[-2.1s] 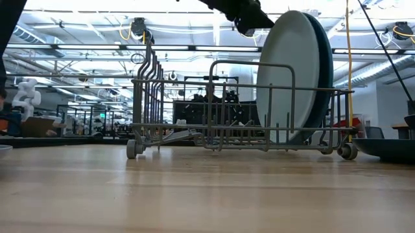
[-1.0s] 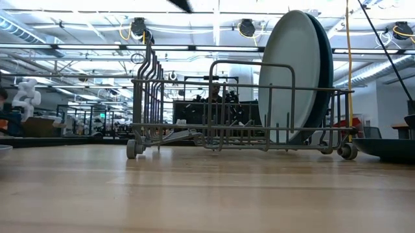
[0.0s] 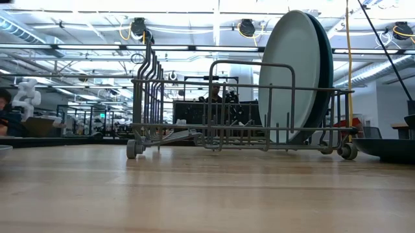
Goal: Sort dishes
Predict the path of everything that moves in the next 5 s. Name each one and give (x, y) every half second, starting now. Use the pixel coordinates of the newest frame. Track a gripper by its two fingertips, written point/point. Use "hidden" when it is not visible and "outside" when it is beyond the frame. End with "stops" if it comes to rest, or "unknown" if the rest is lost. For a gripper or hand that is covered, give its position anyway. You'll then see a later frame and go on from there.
large light gray plate: (0, 152) (0, 152) (0, 152) (0, 152) (0, 152) (0, 152) (0, 152) (0, 152) (1, 141) (7, 98) (9, 118)
robot's left gripper: outside outside (36, 112)/outside (22, 136)/outside (19, 146)/outside (27, 145)/outside (8, 164)/outside (8, 170)/outside (10, 168)/outside (25, 165)/(25, 165) (44, 155)/(44, 155)

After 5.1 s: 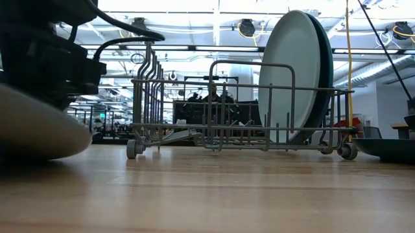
large light gray plate: (10, 122) (14, 150) (17, 155) (18, 157) (23, 133) (23, 158) (23, 158) (23, 158) (23, 158) (23, 159) (25, 146)
robot's left gripper: (46, 154)/(46, 154) (63, 146)/(63, 146) (80, 129)/(80, 129) (64, 127)/(56, 129) (14, 145)/outside (24, 130)/(11, 122) (13, 154)/(6, 144) (23, 153)/(13, 142) (21, 156)/(14, 149) (15, 166)/(6, 160) (21, 163)/(21, 163)

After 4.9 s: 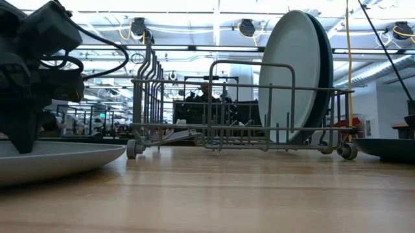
large light gray plate: (23, 159) (33, 91) (43, 23) (125, 2) (217, 35) (246, 50) (256, 48) (261, 64) (265, 76) (267, 76) (281, 78)
robot's left gripper: (18, 164)/(17, 164) (45, 142)/(45, 142) (70, 69)/(70, 69) outside outside outside outside (246, 5)/(246, 5) (258, 15)/(257, 18) (262, 2)/(258, 14) outside

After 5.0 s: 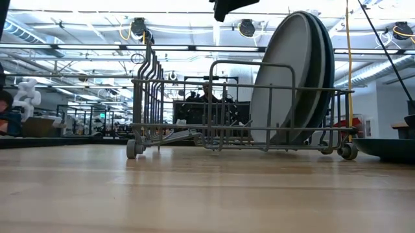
small dark teal plate: (399, 149) (399, 149) (399, 149) (399, 149) (399, 149) (399, 149) (399, 149) (399, 145) (400, 136) (402, 88) (332, 10)
robot's left gripper: outside outside outside (134, 19)/(134, 19) (122, 15)/(122, 15) (108, 7)/(107, 6) (107, 7)/(106, 6) (108, 8)/(107, 7) (109, 9)/(108, 8) stops
robot's right gripper: outside outside outside outside (406, 59)/(399, 65) outside outside outside outside outside outside

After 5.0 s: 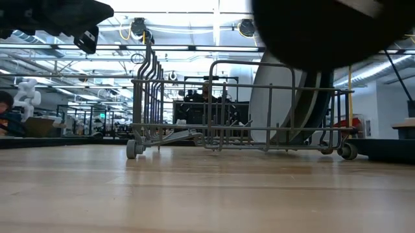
small dark teal plate: (332, 10) (238, 10) (201, 29) (205, 31) (213, 30) (220, 32) (224, 33) (222, 31) (223, 25) (216, 23) (239, 11)
robot's left gripper: (111, 10)/(111, 9) (112, 11)/(111, 10) (111, 12)/(111, 11) (103, 12)/(103, 11) outside outside outside (197, 9)/(186, 5) (189, 9)/(183, 8) (178, 3)/(177, 2) outside
robot's right gripper: outside outside (193, 6)/(193, 6) outside outside outside outside outside outside outside outside

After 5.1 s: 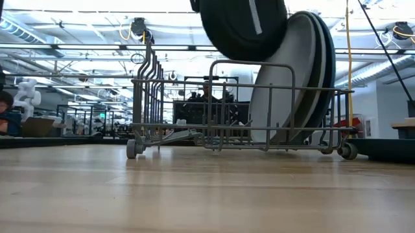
small dark teal plate: (243, 9) (237, 60) (231, 65) (236, 78) (241, 91) (248, 97) (249, 96) (254, 95) (258, 98) stops
robot's left gripper: outside (237, 26)/(238, 25) (233, 29)/(234, 28) (239, 41)/(239, 39) (246, 62)/(246, 61) (250, 64)/(254, 58) (251, 65)/(264, 45) (259, 53)/(271, 33) (258, 60)/(271, 40) (245, 36)/(256, 17) outside

